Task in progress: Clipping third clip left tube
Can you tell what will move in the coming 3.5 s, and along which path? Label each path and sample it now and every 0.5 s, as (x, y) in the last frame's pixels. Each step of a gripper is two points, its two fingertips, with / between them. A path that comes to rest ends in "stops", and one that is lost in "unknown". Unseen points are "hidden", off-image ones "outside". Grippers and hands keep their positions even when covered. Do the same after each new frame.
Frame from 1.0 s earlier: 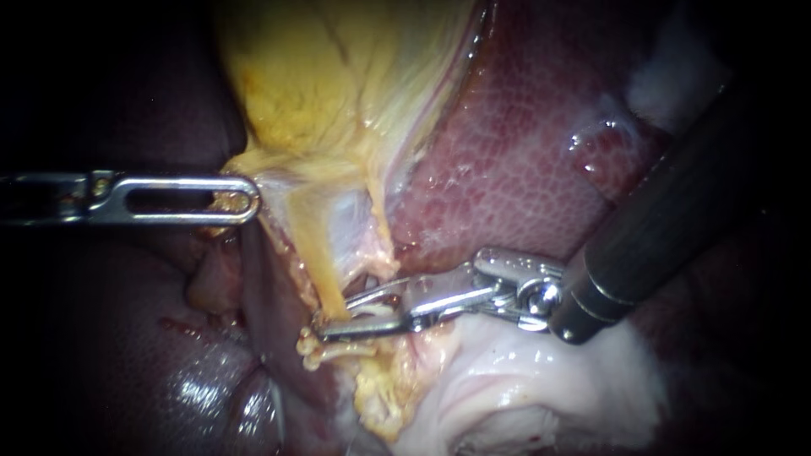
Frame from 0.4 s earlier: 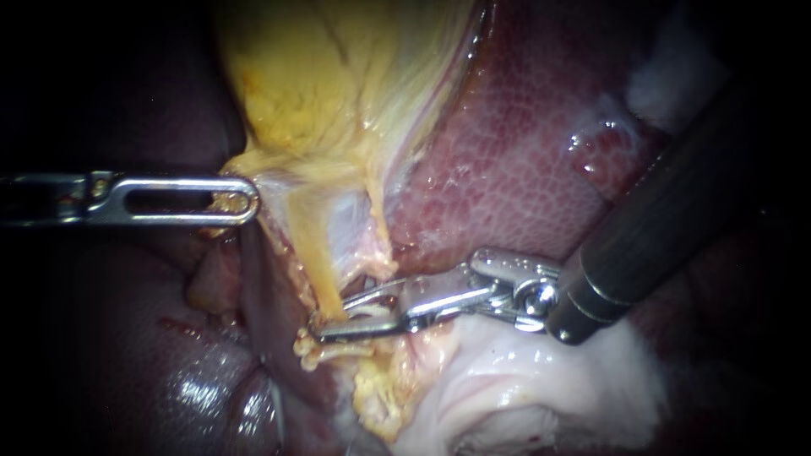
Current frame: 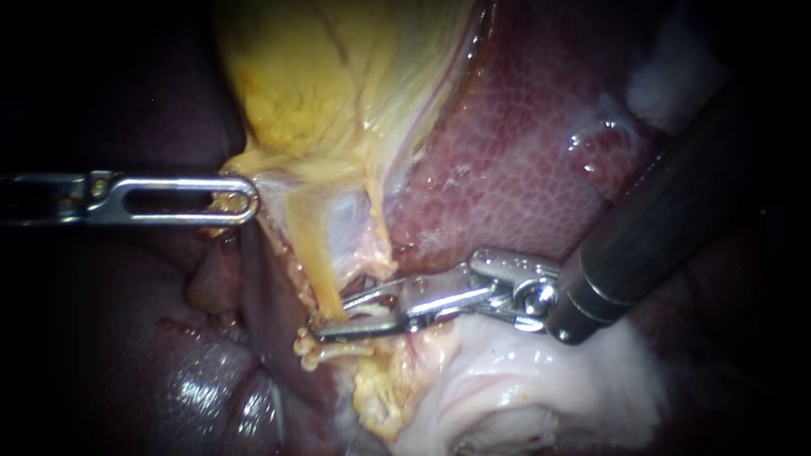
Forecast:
white surgical clip: (352, 318) (359, 318) (378, 310) (367, 315) (357, 319) (338, 324) (317, 323) (312, 317)
right gripper: (314, 334)/(314, 313) (321, 345)/(316, 308) (350, 347)/(329, 293) (340, 353)/(320, 296) (330, 360)/(310, 299) (312, 366)/(291, 305) (287, 365)/(271, 311) (281, 356)/(265, 304)

